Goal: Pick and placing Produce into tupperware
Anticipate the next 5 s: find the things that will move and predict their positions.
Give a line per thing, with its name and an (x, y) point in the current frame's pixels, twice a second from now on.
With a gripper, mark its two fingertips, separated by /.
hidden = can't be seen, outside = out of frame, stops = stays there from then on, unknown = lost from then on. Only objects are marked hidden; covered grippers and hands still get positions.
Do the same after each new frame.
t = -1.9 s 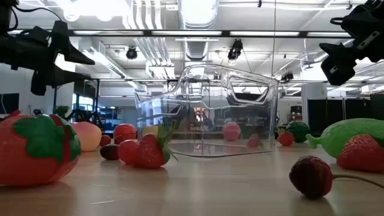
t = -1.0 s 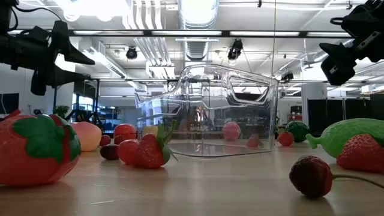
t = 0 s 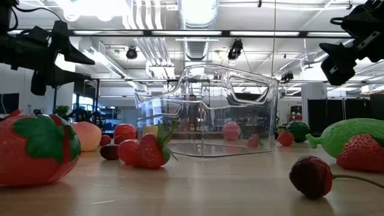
robot's left gripper: (86, 77)/(94, 66) (86, 77)/(94, 66) (86, 77)/(94, 66) (86, 77)/(94, 66) (86, 77)/(94, 66) (87, 76)/(94, 65) (87, 74)/(94, 62) (88, 70)/(95, 57) stops
robot's right gripper: (341, 25)/(319, 48) (331, 25)/(312, 47) (298, 48)/(297, 61) (298, 47)/(297, 61) (300, 30)/(298, 49) outside/(311, 5) outside/(313, 1) (305, 16)/(306, 30) outside/(290, 5) (280, 5)/(292, 8) (294, 65)/(307, 70)

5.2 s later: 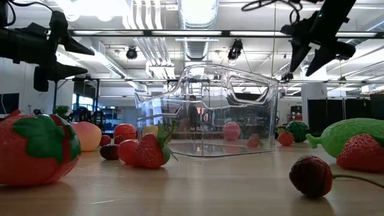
robot's right gripper: (292, 73)/(306, 76) (279, 70)/(293, 74) (263, 60)/(276, 64) (272, 67)/(285, 69) (293, 85)/(303, 84) (293, 97)/(306, 93) (287, 97)/(311, 99) (291, 114)/(316, 113) (288, 122)/(312, 120) (287, 130)/(310, 128) (290, 138)/(313, 133)

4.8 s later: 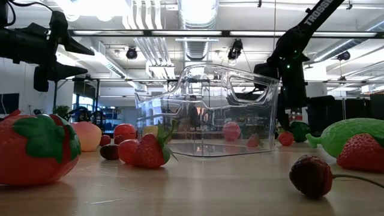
dark green toy watermelon: (298, 131) (299, 131) (300, 131) (300, 132) (300, 132) (301, 132) (301, 132) (299, 132) (299, 132) (297, 127) (284, 116)
robot's right gripper: (290, 137)/(313, 133) (291, 137)/(313, 133) (290, 137)/(311, 133) (288, 137)/(308, 133) (290, 137)/(307, 134) (289, 137)/(310, 134) (289, 137)/(310, 134) (286, 137)/(307, 134) (288, 137)/(307, 134) (288, 135)/(308, 132) (274, 118)/(292, 119)

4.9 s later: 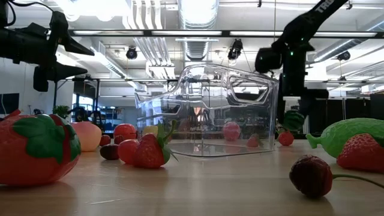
dark green toy watermelon: (293, 121) (250, 99) (208, 77) (167, 127) (159, 128) (158, 129) (167, 129) (165, 129) (160, 129) (158, 129) (165, 129)
robot's left gripper: (88, 71)/(94, 57) (87, 71)/(94, 57) (87, 71)/(94, 57) (87, 71)/(94, 57) (96, 62)/(99, 47) (103, 82)/(108, 75) (113, 97)/(123, 91) (121, 116)/(132, 111) (117, 125)/(128, 124) (117, 130)/(128, 130) (118, 136)/(128, 136)
robot's right gripper: (281, 124)/(300, 123) (226, 77)/(239, 88) (197, 70)/(208, 88) (185, 68)/(203, 84) (189, 60)/(207, 70) (198, 68)/(215, 75) (203, 71)/(220, 76) (212, 75)/(233, 78) (215, 76)/(234, 77) (217, 78)/(236, 79) (219, 79)/(237, 80)

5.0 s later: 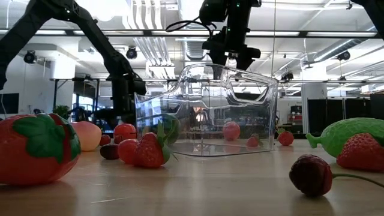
small pinkish-red toy fruit: hidden hidden (134, 116) (158, 75) (184, 95) (210, 132) (217, 140) stops
robot's left gripper: (118, 136)/(128, 136) (125, 134)/(130, 134) (130, 124)/(134, 124) (164, 73)/(166, 70) (182, 80)/(184, 76) (188, 77)/(199, 62) (176, 45)/(187, 12) (151, 22)/outside outside (114, 8)/outside (116, 9)/outside
robot's right gripper: (219, 79)/(237, 80) (219, 79)/(237, 80) (220, 79)/(237, 80) (226, 62)/(245, 63) (256, 39)/(278, 41) (274, 25)/(292, 32) (377, 47)/(363, 54) outside/(367, 81) (359, 114)/(345, 118) (377, 144)/(362, 150) (377, 155)/(365, 157)

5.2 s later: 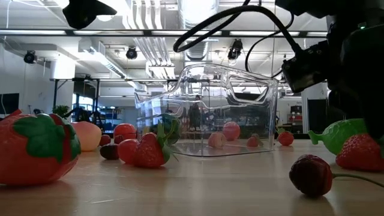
light green toy gourd: (357, 139) (349, 124) (289, 36) (224, 82) (198, 128) (191, 132) stops
robot's left gripper: (117, 10)/outside (113, 2)/outside (98, 26)/(95, 3) (99, 27)/(97, 6) (98, 44)/(101, 33) (95, 79)/(97, 75) (123, 90)/(126, 87) (118, 122)/(122, 123) (121, 123)/(125, 124) (133, 102)/(134, 102) (129, 114)/(124, 118)
robot's right gripper: (382, 152)/(370, 155) (367, 124)/(359, 134) (289, 34)/(294, 55) (219, 54)/(234, 71) (224, 39)/(244, 55) (246, 36)/(266, 47) (255, 35)/(275, 45) (261, 29)/(283, 40) (261, 29)/(284, 40) (265, 29)/(286, 40) (268, 22)/(287, 35)

